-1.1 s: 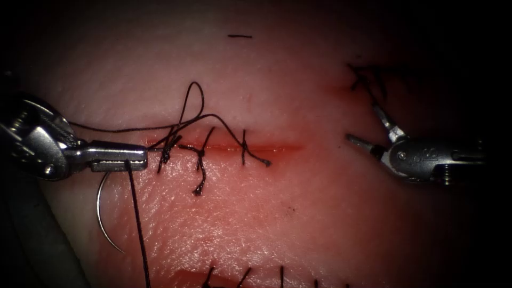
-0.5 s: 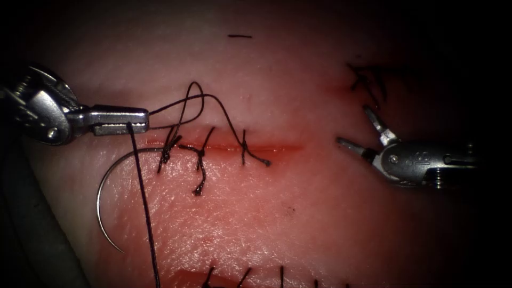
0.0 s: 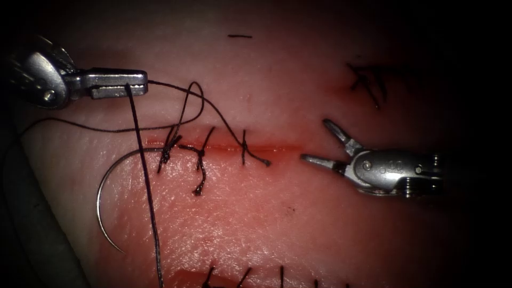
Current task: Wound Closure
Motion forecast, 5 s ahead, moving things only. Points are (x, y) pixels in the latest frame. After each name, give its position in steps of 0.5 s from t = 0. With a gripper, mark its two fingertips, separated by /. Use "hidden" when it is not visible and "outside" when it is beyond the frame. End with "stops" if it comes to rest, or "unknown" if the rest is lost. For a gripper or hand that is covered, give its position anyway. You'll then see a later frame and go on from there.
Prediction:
black suture thread: (135, 123) (136, 118) (139, 117) (145, 118) (147, 119) (147, 122) (149, 123) (147, 126) (160, 132) (197, 154) (294, 220)
left gripper: (146, 77)/(146, 89) (147, 65)/(146, 78) (150, 63)/(150, 77) (156, 66)/(155, 80) (158, 67)/(158, 81) (159, 71)/(159, 86) (161, 73)/(160, 87) (160, 77)/(159, 92) (173, 91)/(172, 106) (209, 124)/(208, 139) (298, 204)/(296, 217)
right gripper: (324, 121)/(301, 158) (287, 120)/(268, 159) (258, 119)/(242, 159) (238, 112)/(222, 151) (220, 107)/(204, 146) (215, 107)/(198, 145) (207, 104)/(190, 143) (201, 112)/(193, 130) (238, 102)/(228, 120) (299, 74)/(279, 111) (340, 56)/(318, 92)

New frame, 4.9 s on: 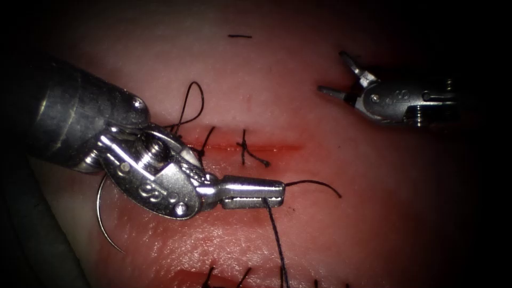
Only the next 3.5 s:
black suture thread: (276, 214) (364, 244) (402, 249) (417, 247) (421, 244) (424, 244) stops
left gripper: (284, 189)/(282, 202) (353, 266)/(350, 278) (352, 276)/(350, 286) (346, 266)/(339, 287) (312, 247)/(305, 287) (262, 225)/(257, 286) (222, 203)/(218, 274) (187, 180)/(185, 256)
right gripper: (341, 53)/(318, 89) (338, 70)/(317, 106) (342, 74)/(321, 109) (340, 77)/(319, 112) (338, 79)/(317, 114) (335, 79)/(315, 114) (333, 80)/(313, 116) (331, 82)/(311, 118)

